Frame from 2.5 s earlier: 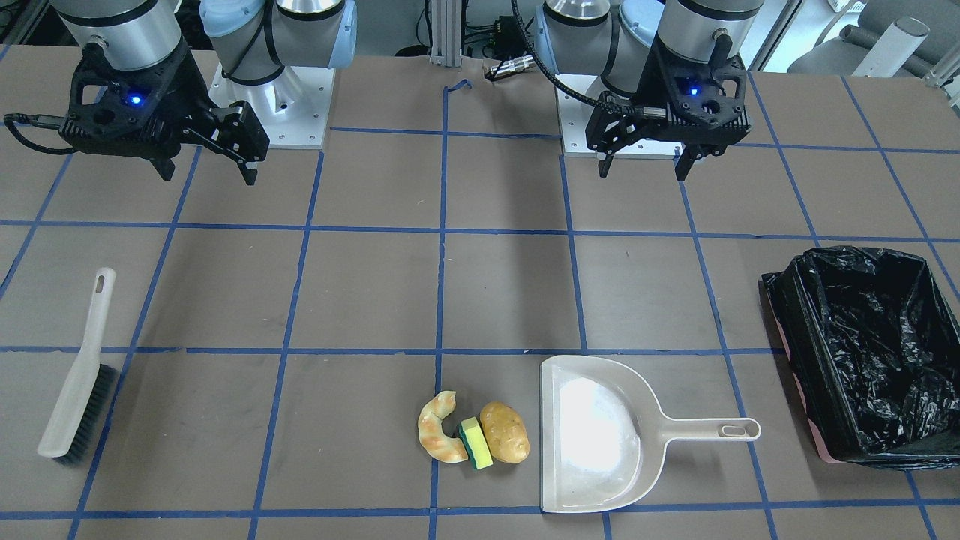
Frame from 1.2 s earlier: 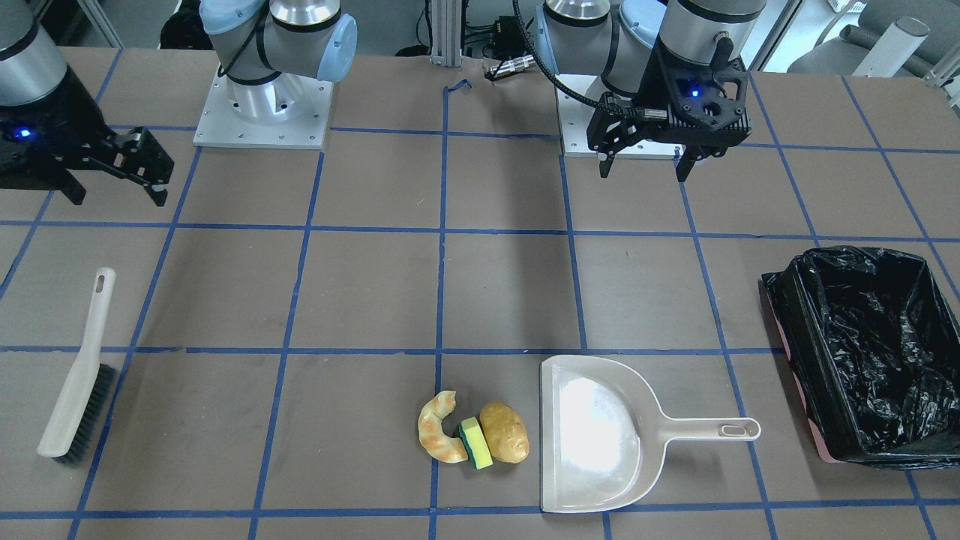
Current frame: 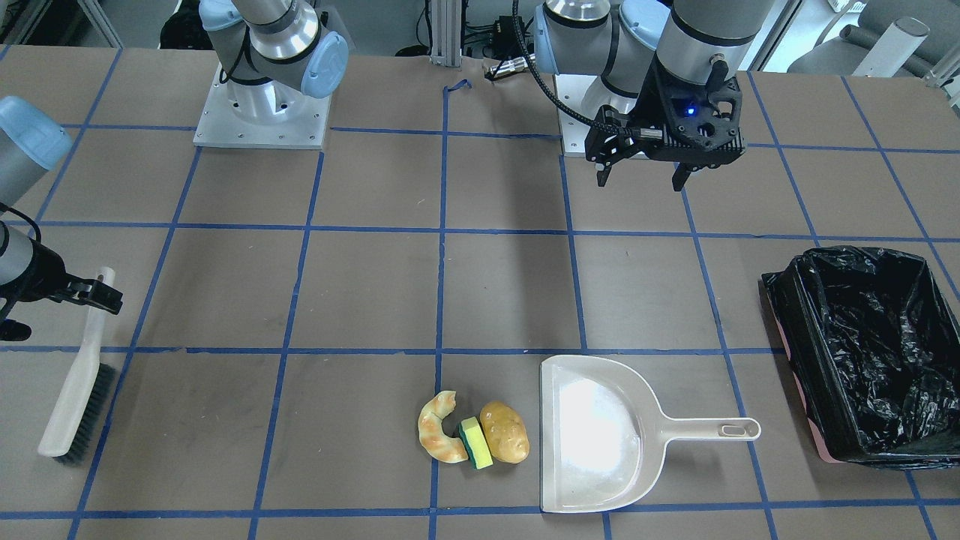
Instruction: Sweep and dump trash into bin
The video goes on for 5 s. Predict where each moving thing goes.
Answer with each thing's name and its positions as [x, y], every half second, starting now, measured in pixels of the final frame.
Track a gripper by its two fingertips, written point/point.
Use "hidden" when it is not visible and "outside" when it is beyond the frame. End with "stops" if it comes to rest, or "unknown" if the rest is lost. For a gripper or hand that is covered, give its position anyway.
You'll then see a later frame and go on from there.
white hand brush: [82, 378] [80, 379] [77, 379] [92, 381] [163, 387] [255, 386] [316, 391] [377, 396] [402, 395] [418, 391] [434, 388]
robot's left gripper: [671, 188]/[602, 184] [671, 188]/[602, 184] [671, 189]/[603, 185] [671, 189]/[603, 185] [672, 192]/[603, 188] [673, 194]/[604, 190] [675, 198]/[607, 193] [694, 268]/[628, 245] [688, 350]/[647, 299] [687, 409]/[676, 351] [698, 459]/[695, 400]
robot's right gripper: [121, 313]/[68, 302] [122, 315]/[84, 309] [118, 319]/[96, 316] [114, 323]/[98, 321] [149, 329]/[131, 330] [296, 313]/[279, 313] [404, 319]/[388, 317] [412, 328]/[395, 327] [415, 325]/[399, 323] [441, 327]/[426, 325] [459, 328]/[444, 326]

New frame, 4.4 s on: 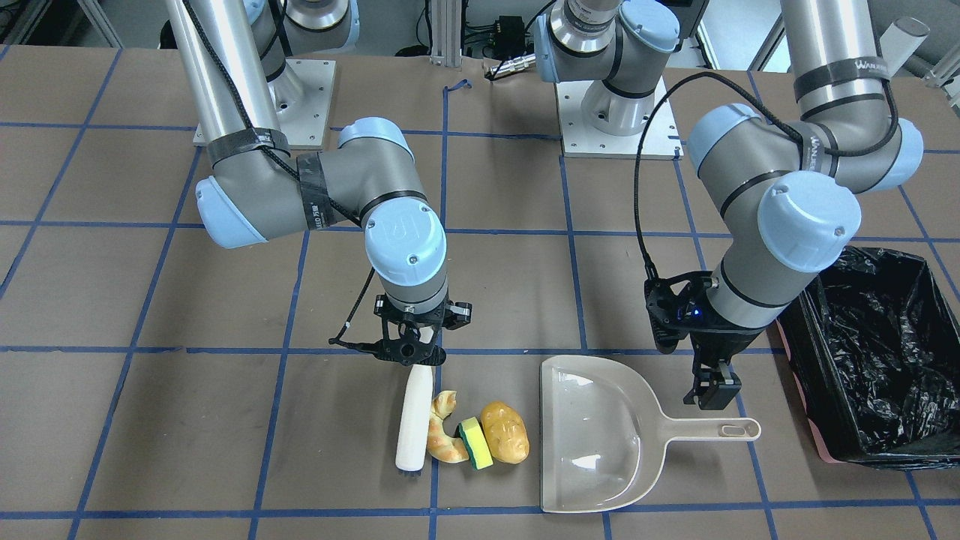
white hand brush: [415, 391] [432, 389] [443, 387] [453, 384] [466, 384] [486, 385] [511, 378] [532, 372] [525, 378] [517, 383] [517, 388]
croissant: [442, 429] [455, 430] [469, 434] [478, 436] [488, 437] [506, 437] [528, 431] [546, 425] stops
yellow-green sponge: [475, 442] [485, 445] [498, 455] [506, 461] [515, 461] [530, 463] [548, 464] [570, 465] [573, 466] stops
golden-brown potato: [504, 432] [511, 431] [520, 431] [527, 432] [535, 433] [551, 436] [576, 432] [599, 414] stops
robot's left gripper: [688, 400]/[674, 342] [696, 454]/[692, 396] [706, 466]/[700, 408] [711, 462]/[700, 403] [711, 457]/[701, 407] [709, 453]/[701, 414] [707, 447]/[702, 420] stops
robot's right gripper: [438, 327]/[422, 326] [456, 329]/[441, 327] [474, 326]/[458, 323] [482, 323]/[466, 320] [497, 326]/[482, 323] [514, 325]/[499, 322] [539, 322]/[524, 319] [567, 312]/[552, 308] [593, 302]/[578, 298] [560, 310]/[543, 307] [524, 332]/[508, 331]

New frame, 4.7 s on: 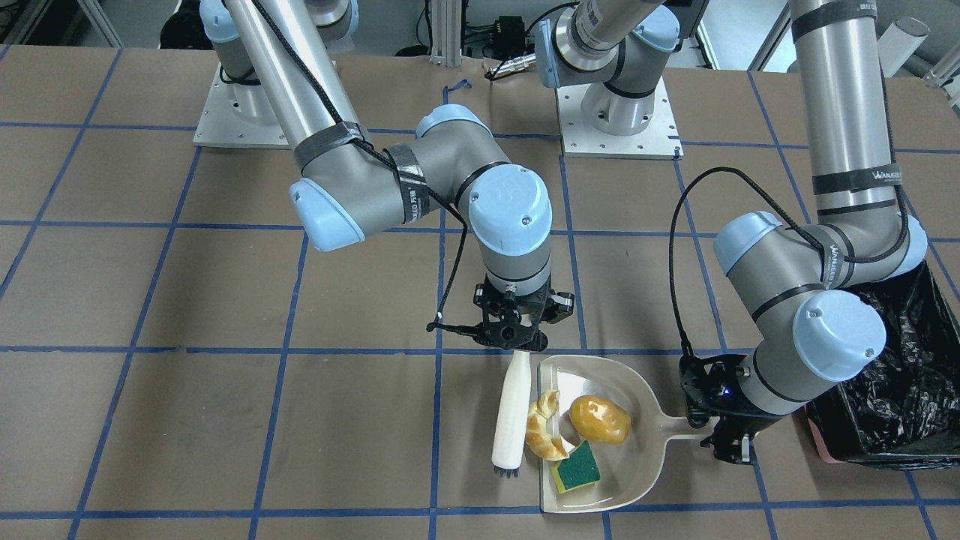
white hand brush: [514, 386] [519, 390] [523, 394] [520, 397] [493, 397] [466, 396] [419, 397] [285, 400] [152, 403] [120, 403] [132, 403]
white dustpan: [618, 434] [618, 434] [618, 434] [618, 434] [618, 434] [618, 434] [618, 434] [621, 436] [623, 437] [644, 429] [674, 417]
croissant: [543, 426] [548, 427] [553, 428] [558, 428] [562, 426] [566, 424] [570, 422] [572, 424] [574, 427] [593, 419] [620, 406]
yellow-green sponge: [576, 468] [580, 469] [584, 470] [587, 471] [590, 470] [592, 469] [595, 468] [599, 471] [603, 473] [625, 466] [655, 456]
golden-brown potato: [600, 418] [600, 418] [600, 418] [602, 419] [609, 421] [615, 423] [621, 425] [624, 426] [626, 427] [648, 419] [678, 406]
robot's right gripper: [538, 322]/[522, 319] [523, 335]/[507, 334] [533, 342]/[518, 340] [551, 338]/[536, 336] [575, 322]/[560, 319] [552, 324]/[536, 321] [454, 336]/[437, 332] [303, 353]/[286, 349] [172, 340]/[155, 338] [142, 330]/[125, 330] [167, 335]/[150, 334]

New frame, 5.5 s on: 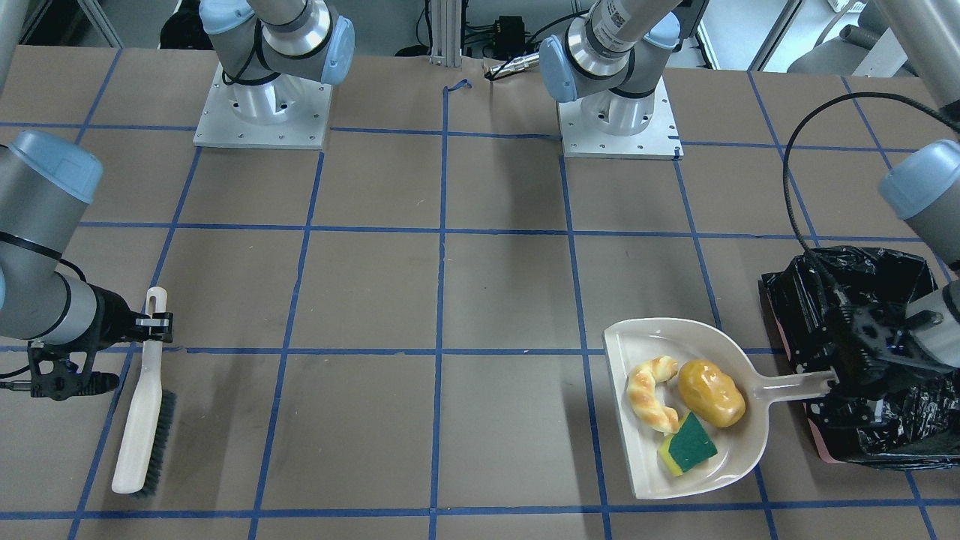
white hand brush: [146, 402] [130, 401] [114, 400] [98, 399] stops
white dustpan: [705, 403] [771, 374] [837, 345] [903, 316] [928, 317] [951, 320] [953, 322] [916, 341] [857, 371] [797, 398] [739, 413]
croissant: [650, 393] [717, 365] [784, 337] [851, 309] [871, 312] [889, 316] [851, 312] [837, 310] [837, 310] [837, 310] hidden
yellow-green sponge: [687, 444] [756, 414] [826, 384] [895, 354] [918, 358] [937, 365] [894, 381] [879, 387] [879, 387] [879, 387] hidden
golden-brown potato: [711, 393] [779, 364] [846, 336] [914, 307] [932, 313] [947, 322] [872, 357] hidden hidden hidden hidden
robot's left gripper: [787, 404]/[785, 398] [885, 358]/[881, 352] [956, 331]/[953, 325] outside outside outside outside outside outside [882, 412]/[880, 406] [766, 462]/[765, 456]
robot's right gripper: [174, 339]/[157, 339] [133, 336]/[117, 336] [129, 339]/[112, 339] [132, 337]/[116, 337] [131, 336]/[115, 336] [133, 337]/[117, 337] [134, 337]/[118, 337] [143, 337]/[104, 336] [135, 333]/[76, 332] [203, 279]/[129, 274] [272, 175]/[196, 173]

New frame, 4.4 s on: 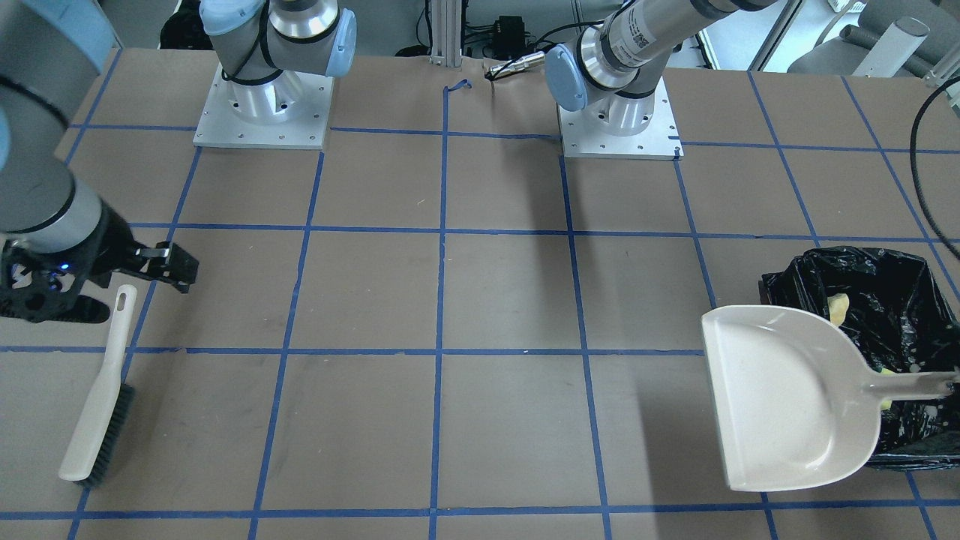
white dustpan: [806, 396] [747, 411] [689, 427] [631, 442] stops
robot's left gripper: [903, 403]/[900, 397] [776, 459]/[774, 452] [725, 471]/[724, 464] [711, 463]/[710, 456] [711, 459]/[710, 453] stops
robot's right gripper: [186, 290]/[113, 286] [269, 184]/[193, 182] [276, 160]/[200, 158] [278, 167]/[203, 166] [278, 174]/[204, 172] stops

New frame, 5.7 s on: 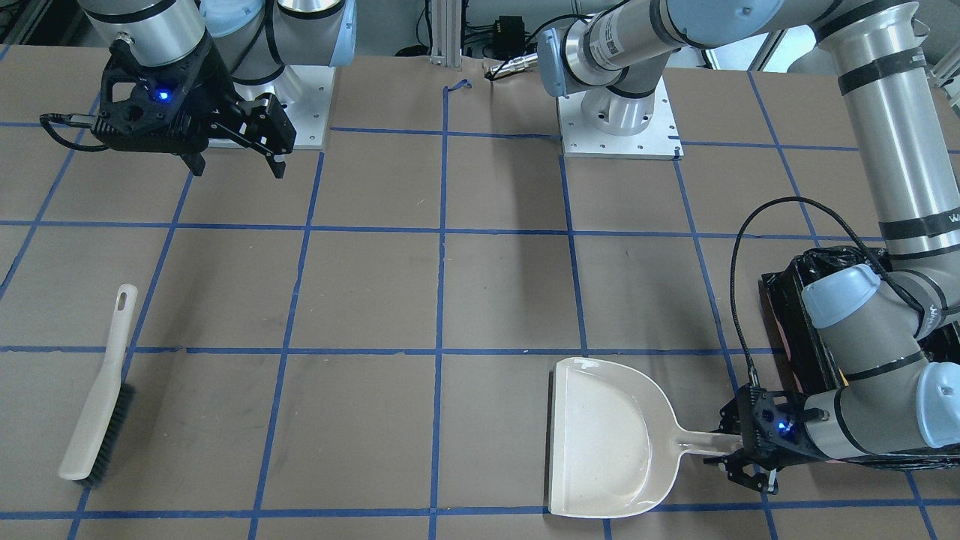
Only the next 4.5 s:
robot's left gripper: [705, 461]/[703, 439] [713, 470]/[707, 431] [722, 465]/[710, 424] [726, 408]/[699, 357] [693, 319]/[641, 271] [642, 263]/[574, 239] [637, 210]/[560, 196] [633, 168]/[562, 157] [686, 180]/[616, 171] [696, 189]/[622, 182]

